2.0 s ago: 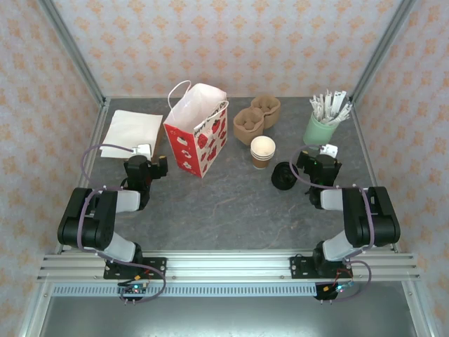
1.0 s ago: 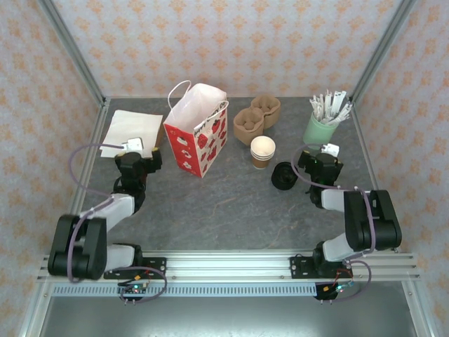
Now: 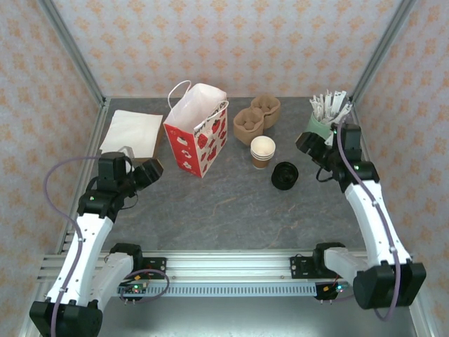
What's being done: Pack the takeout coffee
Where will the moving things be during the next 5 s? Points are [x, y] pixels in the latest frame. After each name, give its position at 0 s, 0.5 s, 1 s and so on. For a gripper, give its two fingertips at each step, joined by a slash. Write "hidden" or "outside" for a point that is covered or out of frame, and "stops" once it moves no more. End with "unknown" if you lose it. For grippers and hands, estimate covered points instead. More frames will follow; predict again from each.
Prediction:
brown paper cup: [262, 150] [262, 150] [262, 150] [262, 150] [262, 151] [260, 153] [254, 158] [248, 163] [240, 188] stops
robot's left gripper: [143, 176]/[159, 166] [163, 191]/[173, 181] [163, 190]/[174, 181] [164, 190]/[175, 181] [164, 190]/[175, 181] [164, 189]/[175, 180] [165, 184]/[176, 175] [169, 182]/[180, 173] [178, 182]/[190, 174] [183, 182]/[196, 175] [187, 179]/[200, 173]
robot's right gripper: [301, 141]/[316, 151] [283, 142]/[293, 147] [272, 148]/[280, 151] [273, 149]/[277, 151] [273, 151]/[275, 151] [274, 148]/[275, 148] [275, 140]/[276, 140] [262, 159]/[263, 160] [252, 183]/[253, 184] [251, 186]/[254, 187] [254, 178]/[267, 180]

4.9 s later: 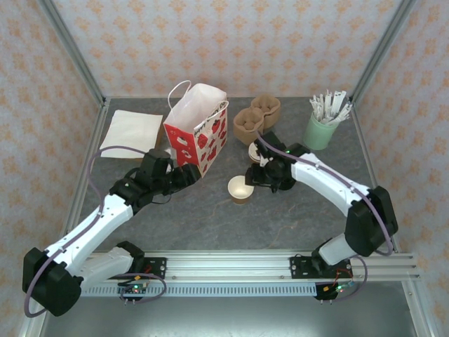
black plastic lid: [285, 173] [285, 173] [285, 173] [285, 173] [285, 172] [286, 167] [275, 160] [265, 158] [262, 159] [260, 160] [248, 161]
robot's left gripper: [185, 180]/[199, 173] [196, 180]/[211, 175] [206, 180]/[222, 176] [207, 179]/[222, 175] [208, 178]/[223, 175] [208, 178]/[223, 175] [229, 164]/[244, 160] [251, 158]/[263, 154] [256, 157]/[262, 155] [252, 159]/[257, 159] [235, 163]/[239, 164]
robot's right gripper: [250, 183]/[262, 184] [291, 166]/[303, 170] [294, 172]/[305, 175] [293, 174]/[301, 176] [295, 174]/[299, 175] [296, 173]/[299, 173] [286, 161]/[289, 162] [270, 160]/[273, 160] [269, 159]/[272, 159] [268, 159]/[273, 159] [271, 147]/[277, 154]

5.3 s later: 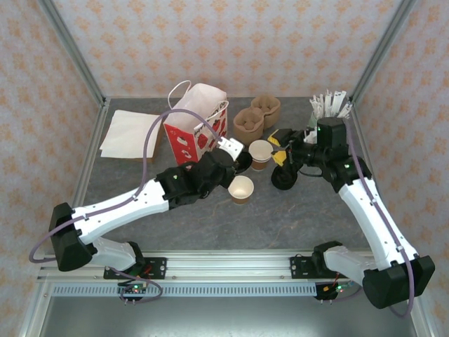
black plastic lid: [241, 162] [241, 158] [246, 155] [250, 154] [252, 151] [246, 148] [240, 150] stops
robot's left gripper: [228, 156]/[231, 158] [228, 152]/[231, 154] [232, 154]/[234, 156] [234, 155]/[243, 163] [209, 144]/[233, 159] [221, 147]/[238, 154] [230, 147]/[245, 152] [231, 147]/[244, 151] [233, 147]/[244, 151] stops
robot's right gripper: [269, 139]/[272, 153] [254, 144]/[254, 160] [249, 149]/[249, 157] [250, 150]/[250, 153] [257, 141]/[257, 143] [250, 141]/[251, 142] [244, 144]/[245, 145] stops

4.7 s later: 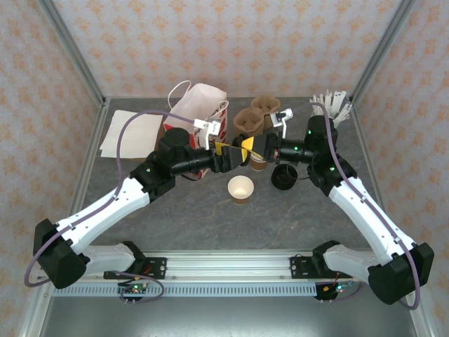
black plastic lid: [241, 151] [241, 151] [241, 152] [239, 163] [241, 180] [240, 186] stops
robot's left gripper: [235, 148]/[247, 152] [236, 148]/[247, 152] [235, 149]/[246, 153] [229, 160]/[243, 168] [234, 173]/[248, 184] [233, 178]/[247, 189] [234, 179]/[247, 190] stops
robot's right gripper: [243, 145]/[243, 146] [243, 145]/[244, 146] [244, 146]/[245, 148] [268, 150]/[279, 156] [290, 171]/[307, 179] [290, 177]/[307, 185] [289, 176]/[306, 184] stops

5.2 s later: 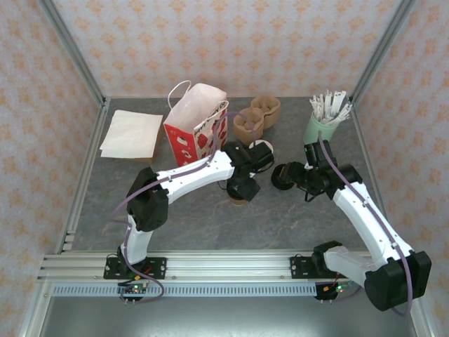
robot's left gripper: [231, 180]/[247, 193] [230, 179]/[247, 193] [227, 173]/[247, 188] [225, 172]/[245, 183] [209, 183]/[220, 182] [218, 182]/[226, 179] [220, 187]/[230, 184] stops
robot's right gripper: [286, 175]/[302, 183] [284, 175]/[300, 183] [282, 176]/[298, 184] [276, 176]/[288, 183] [257, 180]/[267, 185] [252, 182]/[259, 187] [251, 184]/[257, 189] stops

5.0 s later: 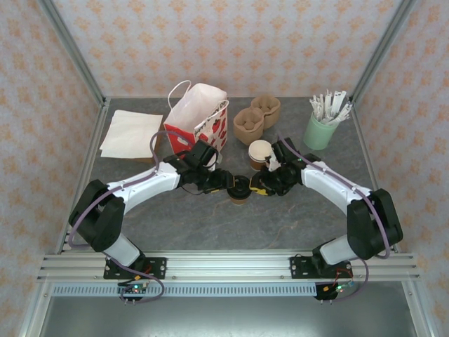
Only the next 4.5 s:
robot's left gripper: [221, 188]/[232, 186] [222, 188]/[233, 186] [219, 188]/[233, 185] [216, 187]/[228, 184] [218, 190]/[229, 187] [219, 192]/[229, 189] [219, 192]/[229, 189] [220, 191]/[229, 189] [217, 192]/[229, 189] [211, 181]/[229, 177]

